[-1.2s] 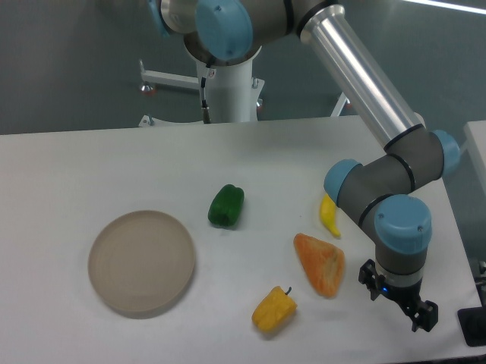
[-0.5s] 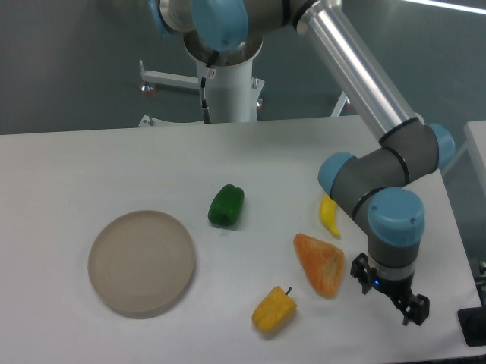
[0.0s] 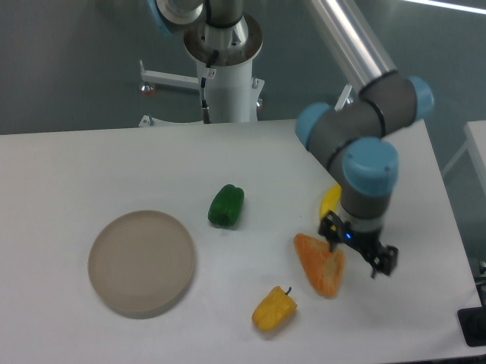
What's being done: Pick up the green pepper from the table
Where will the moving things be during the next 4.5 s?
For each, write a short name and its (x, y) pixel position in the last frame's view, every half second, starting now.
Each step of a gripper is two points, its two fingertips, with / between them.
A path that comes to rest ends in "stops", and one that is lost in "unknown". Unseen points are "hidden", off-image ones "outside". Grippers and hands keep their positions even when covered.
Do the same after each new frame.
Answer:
green pepper: (226, 206) (226, 206) (226, 206) (226, 206) (226, 206) (226, 206) (226, 206) (233, 210) (268, 219) (327, 224)
gripper: (374, 273)/(336, 249) (317, 232)/(278, 214) (271, 209)/(237, 191) (250, 202)/(217, 183) (247, 204)/(213, 185) (247, 207)/(214, 188) (240, 207)/(220, 196) (240, 208)/(227, 201) (275, 219)/(261, 211) (344, 223)/(330, 213)

